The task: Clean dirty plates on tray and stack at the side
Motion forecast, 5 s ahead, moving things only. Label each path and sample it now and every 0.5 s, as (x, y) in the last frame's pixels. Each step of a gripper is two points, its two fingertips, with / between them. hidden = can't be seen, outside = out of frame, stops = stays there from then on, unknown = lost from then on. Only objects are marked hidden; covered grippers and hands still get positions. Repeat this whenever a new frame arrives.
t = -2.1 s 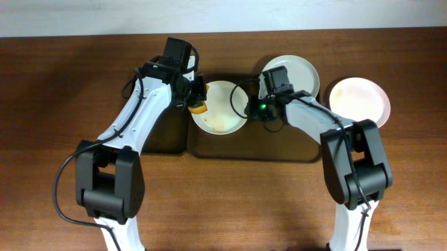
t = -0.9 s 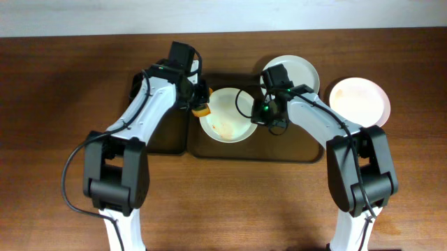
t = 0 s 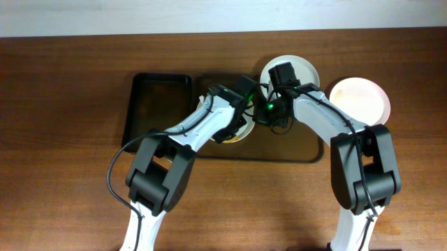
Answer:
cream plate: (226, 115) (226, 116) (226, 116) (227, 121) (226, 123) (226, 102) (224, 104) (231, 105) stops
yellow and green sponge: (230, 133) (227, 107) (219, 119) (218, 121) (218, 131) (221, 115) (209, 89) (196, 82) (195, 83) (195, 83) (190, 83)
robot's left gripper: (223, 134)/(223, 134) (223, 103)/(223, 103) (212, 120)/(212, 120) (226, 133)/(226, 133) (207, 142)/(207, 142) (212, 116)/(212, 116) (207, 83)/(207, 83) (195, 78)/(195, 78) stops
robot's right gripper: (255, 119)/(255, 119) (255, 120)/(255, 120) (255, 121)/(255, 121) (257, 122)/(257, 122) (255, 122)/(255, 122) (255, 122)/(255, 122) (250, 98)/(256, 98) (245, 103)/(254, 102) (253, 114)/(263, 114) (267, 109)/(272, 110) (259, 113)/(259, 113)

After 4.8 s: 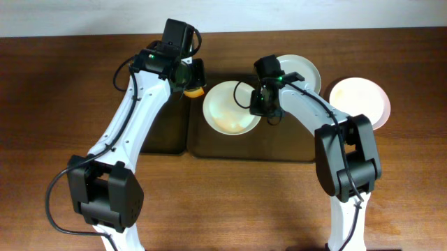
cream plate: (232, 107) (235, 103) (238, 99) (295, 90) (365, 96) (365, 101) (361, 102) stops
pale grey plate: (291, 82) (291, 82) (291, 82) (291, 82) (291, 82) (290, 86) (289, 92) (270, 107) (246, 124) (245, 115) (246, 113)
yellow and green sponge: (195, 83) (182, 82) (169, 81) (160, 81) (159, 81) (159, 82) (159, 83) (160, 83) (161, 83) (184, 86) (210, 89)
robot's left gripper: (194, 80)/(194, 80) (170, 77)/(170, 77) (169, 79)/(169, 79) (158, 78)/(158, 78) (158, 78)/(158, 78) (158, 78)/(158, 78) (158, 80)/(158, 80) (158, 81)/(158, 81) (160, 80)/(160, 80) (181, 79)/(181, 79) (215, 86)/(215, 86)
robot's right gripper: (260, 111)/(260, 111) (270, 103)/(271, 103) (258, 91)/(258, 91) (306, 90)/(307, 90) (402, 111)/(402, 112) (340, 89)/(351, 94) (297, 108)/(307, 112) (268, 123)/(280, 122) (265, 113)/(271, 111) (271, 123)/(273, 124) (272, 113)/(272, 114)

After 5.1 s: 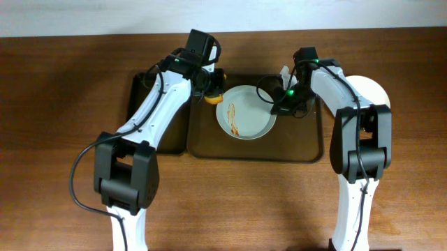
pale grey plate: (247, 112) (247, 115) (247, 116) (249, 121) (246, 111) (243, 100) (244, 104) (244, 102) (245, 100) (244, 108) (244, 108)
yellow and green sponge: (215, 89) (232, 117) (240, 125) (253, 138) (246, 129) hidden (230, 111) (232, 116) hidden (242, 107) (234, 118)
robot's left gripper: (218, 88)/(218, 88) (237, 117)/(237, 117) (238, 123)/(238, 123) (248, 143)/(248, 143) (247, 137)/(247, 137) (219, 98)/(219, 98) (224, 111)/(224, 111) (229, 117)/(229, 117) (226, 90)/(226, 90) (243, 107)/(243, 107) (225, 117)/(225, 117)

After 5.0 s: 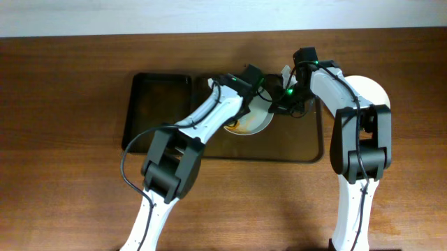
pale grey plate: (244, 108) (244, 108) (244, 108) (244, 108) (265, 100) (281, 79) (291, 90) (327, 97) (359, 101) stops
yellow and green sponge: (234, 118) (236, 115) (239, 112) (217, 63) (182, 75) (175, 73) (164, 74) (159, 75) (158, 86) (158, 111) (159, 111)
robot's left gripper: (225, 117)/(225, 117) (228, 106)/(228, 106) (234, 118)/(234, 118) (216, 64)/(216, 64) (184, 73)/(184, 73) (177, 72)/(177, 72) (171, 71)/(171, 71) (163, 75)/(163, 75) (160, 77)/(160, 77) (147, 111)/(176, 108) (131, 76)/(166, 73)
robot's right gripper: (269, 112)/(270, 112) (269, 112)/(270, 112) (269, 112)/(270, 112) (266, 106)/(269, 106) (296, 99)/(297, 99) (295, 80)/(295, 80) (304, 89)/(304, 89) (398, 99)/(398, 99) (369, 113)/(389, 126) (337, 85)/(366, 99) (361, 102)/(403, 113)

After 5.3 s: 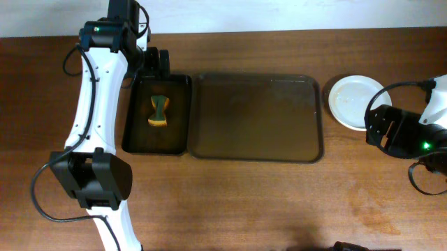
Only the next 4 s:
robot's left gripper: (131, 76)/(167, 73) (131, 76)/(167, 73) (131, 76)/(167, 73) (131, 76)/(167, 73) (122, 38)/(162, 38) (97, 116)/(143, 120) (118, 157)/(157, 164) stops
robot's right gripper: (363, 115)/(407, 124) (322, 138)/(364, 130) (311, 155)/(348, 150) stops

